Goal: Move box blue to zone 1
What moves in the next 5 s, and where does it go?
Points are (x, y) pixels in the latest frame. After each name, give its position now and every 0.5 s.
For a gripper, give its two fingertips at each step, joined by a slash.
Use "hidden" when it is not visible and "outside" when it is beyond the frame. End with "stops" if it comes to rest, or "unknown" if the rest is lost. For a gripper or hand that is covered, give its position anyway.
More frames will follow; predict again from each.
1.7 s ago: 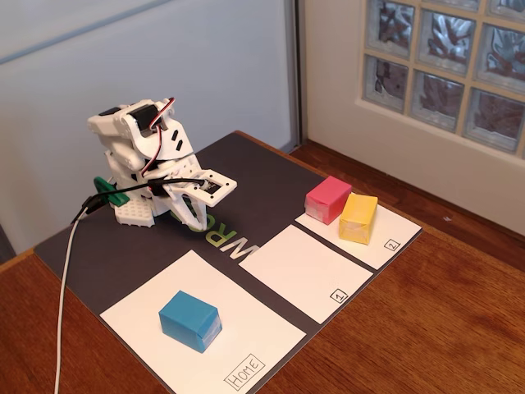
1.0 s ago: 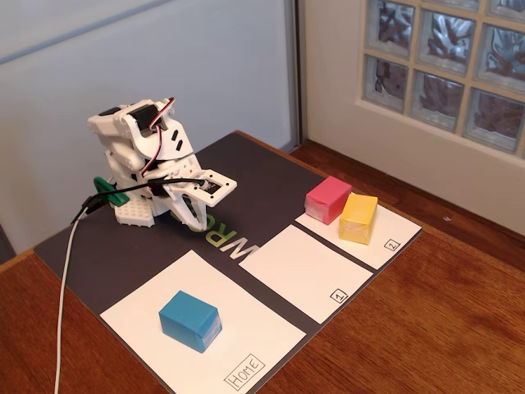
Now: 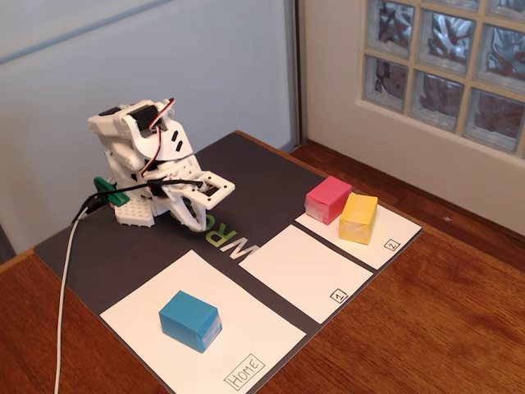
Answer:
gripper: (195, 232)/(195, 232) (194, 232)/(194, 232) (193, 208)/(193, 208) (186, 211)/(186, 211) (163, 249)/(163, 249) (163, 284)/(163, 284) (178, 287)/(154, 316) (197, 279)/(166, 319) (205, 287)/(177, 327) (202, 295)/(173, 336) (197, 306)/(168, 344)

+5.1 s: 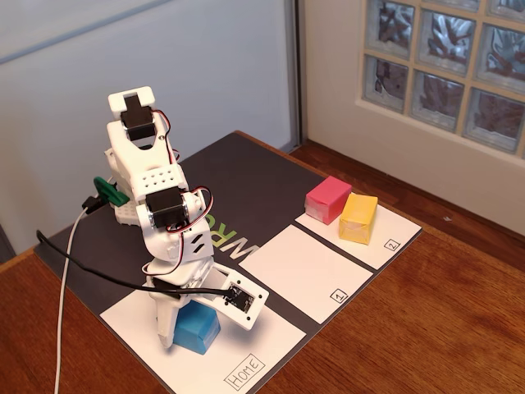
blue box: (189, 323) (190, 323) (188, 311) (187, 252) (228, 202) (248, 196) (268, 219) (288, 242) (293, 248) (298, 254) (300, 256)
gripper: (197, 308)/(169, 345) (199, 314)/(176, 345) (197, 307)/(181, 329) (190, 244)/(173, 263) (235, 194)/(225, 210) (252, 193)/(242, 208) (276, 218)/(260, 233) (298, 238)/(281, 253) (311, 248)/(294, 263) stops

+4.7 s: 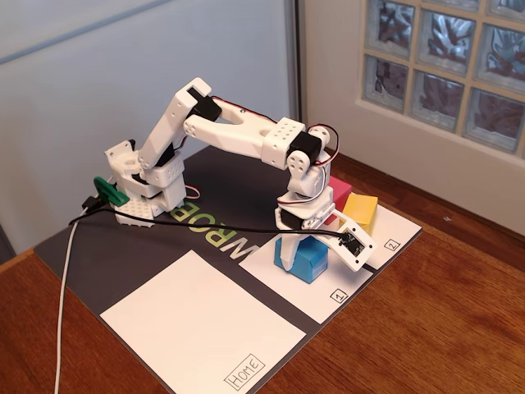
gripper: (310, 252)/(293, 266) (311, 253)/(292, 268) (310, 250)/(281, 275) (316, 228)/(284, 255) (299, 186)/(268, 214) (255, 170)/(229, 189) (212, 177)/(209, 179) (198, 201)/(198, 201) (192, 219)/(192, 219) (195, 234)/(195, 234) (195, 236)/(195, 236)

